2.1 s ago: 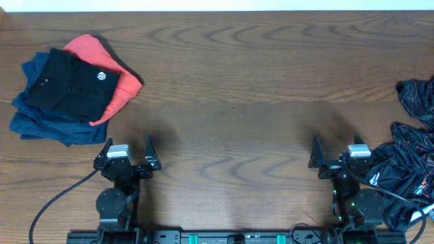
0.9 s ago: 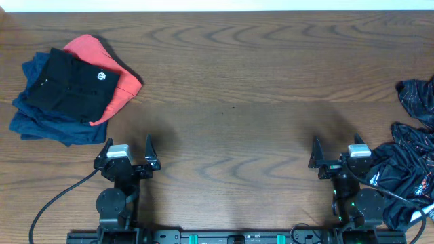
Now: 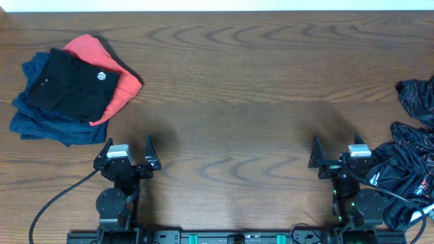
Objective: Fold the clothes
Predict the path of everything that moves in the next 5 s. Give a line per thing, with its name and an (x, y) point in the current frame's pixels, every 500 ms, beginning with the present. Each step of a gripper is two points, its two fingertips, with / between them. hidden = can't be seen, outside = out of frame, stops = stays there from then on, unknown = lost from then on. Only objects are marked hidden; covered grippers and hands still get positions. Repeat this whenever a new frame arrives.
black patterned jersey: (409, 163) (409, 163) (409, 163) (409, 163) (409, 163) (409, 162) (385, 148) (349, 128) (332, 121) (332, 121) (326, 119)
robot's left gripper: (112, 139)/(148, 135) (114, 139)/(149, 135) (114, 155)/(149, 146) (116, 149)/(150, 139) (117, 149)/(151, 139) (117, 149)/(151, 139) (117, 144)/(151, 135) (119, 133)/(152, 123) (139, 115)/(171, 107) (203, 103)/(232, 105) (244, 111)/(268, 112)
robot's right gripper: (317, 137)/(354, 135) (319, 138)/(354, 139) (324, 132)/(361, 135) (340, 145)/(374, 160) (358, 168)/(382, 188) (374, 180)/(374, 180) (311, 148)/(311, 148) (245, 92)/(250, 90) (274, 101)/(307, 98) (314, 111)/(349, 115) (314, 115)/(349, 120)

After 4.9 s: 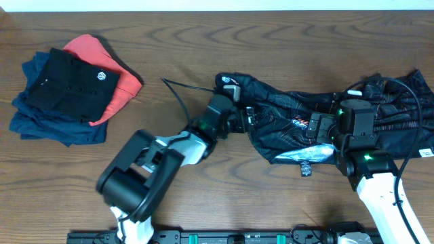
black patterned jersey: (332, 121) (301, 110) (270, 100) (245, 91) (243, 91) (243, 91) (243, 91) (240, 94) (227, 114) (222, 115) (222, 115)
robot's left gripper: (237, 110)/(261, 111) (262, 110)/(263, 110) (197, 64)/(197, 64) (185, 103)/(201, 87) (228, 145)/(252, 137) (249, 136)/(272, 125) (259, 130)/(265, 126) (233, 136)/(233, 136) (158, 160)/(159, 160) (143, 168)/(143, 168) (139, 158)/(140, 158)
robot's right gripper: (314, 115)/(349, 120) (314, 115)/(349, 120) (317, 118)/(352, 123) (324, 118)/(359, 125) (323, 119)/(358, 126) (323, 119)/(358, 126) (323, 120)/(358, 126) (323, 121)/(358, 127) (322, 127)/(352, 133) (315, 113)/(341, 118) (314, 101)/(335, 106)

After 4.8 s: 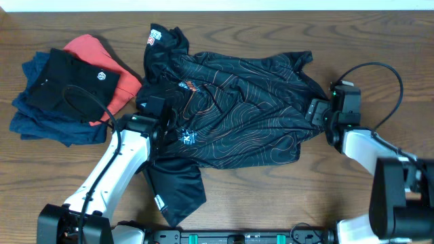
black patterned jersey: (222, 115) (222, 115) (224, 111) (226, 107) (226, 107) (226, 107) (230, 109) stops
robot's left gripper: (140, 159)/(141, 158) (139, 157)/(140, 157) (136, 155)/(137, 155) (140, 141)/(141, 141) stops
robot's right gripper: (313, 104)/(339, 110) (327, 100)/(327, 100) (355, 77)/(355, 77) (338, 58)/(352, 63) (323, 97)/(342, 103) (319, 105)/(337, 110) (334, 119)/(334, 119) (346, 110)/(366, 118) (337, 132)/(356, 139) (325, 117)/(336, 119) (335, 146)/(335, 146)

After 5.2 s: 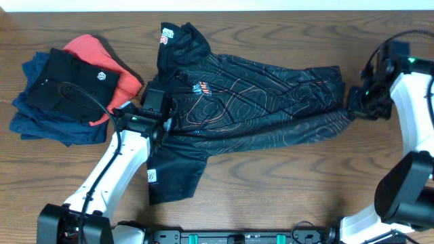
black patterned jersey: (233, 109) (233, 109) (233, 109) (233, 109) (233, 109) (235, 89) (265, 102) (285, 117) stops
robot's left gripper: (141, 139)/(141, 138) (141, 139)/(141, 138) (141, 139)/(141, 138) (141, 139)/(141, 138) (142, 138)/(143, 138) (133, 96)/(134, 96) (93, 79)/(94, 79) (161, 110)/(164, 109) (230, 151)/(253, 148) (260, 179)/(290, 171) (269, 189)/(298, 177)
robot's right gripper: (351, 114)/(356, 115) (344, 127)/(357, 130) (341, 126)/(355, 130) (339, 126)/(343, 128) (340, 133)/(340, 133) (377, 87)/(377, 87) (431, 71)/(431, 71) (412, 80)/(412, 80) stops

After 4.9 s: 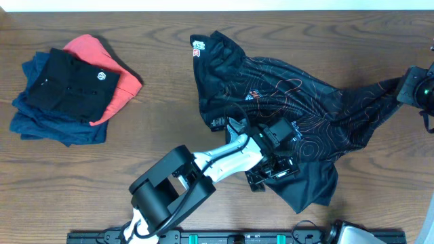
black patterned jersey: (285, 118) (286, 117) (286, 115) (285, 114) (271, 107) (256, 103) (255, 120) (261, 106) (239, 26) (243, 36) (254, 69)
robot's left gripper: (267, 188)/(295, 177) (285, 177)/(294, 173) (279, 162)/(286, 159) (278, 155)/(278, 155) (234, 113)/(235, 113) (135, 89)/(136, 89) (101, 80)/(103, 80) (165, 22)/(166, 22) outside (158, 29)/(159, 29) (174, 113)/(174, 113)
robot's right gripper: (410, 82)/(410, 82) (410, 82)/(410, 82) (407, 82)/(407, 82) (406, 84)/(406, 84) (404, 86)/(404, 86) (430, 72)/(430, 72) outside (416, 16)/(416, 16) outside outside (413, 113)/(413, 113)

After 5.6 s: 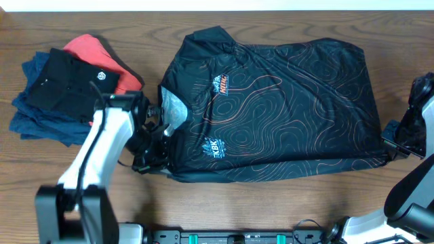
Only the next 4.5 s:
black patterned jersey: (268, 108) (270, 101) (268, 96) (266, 95) stops
robot's left gripper: (175, 173)/(175, 173) (175, 139)/(176, 139) (179, 107)/(180, 107) (178, 103)/(178, 103) (171, 97)/(185, 95) (198, 117)/(212, 117) (215, 133)/(231, 137) (221, 133)/(222, 133) (228, 96)/(228, 96) (222, 74)/(235, 78)
robot's right gripper: (395, 159)/(395, 159) (391, 134)/(391, 134) (388, 112)/(388, 112) (375, 106)/(375, 106) (365, 96)/(373, 100) (355, 119)/(363, 123) stops

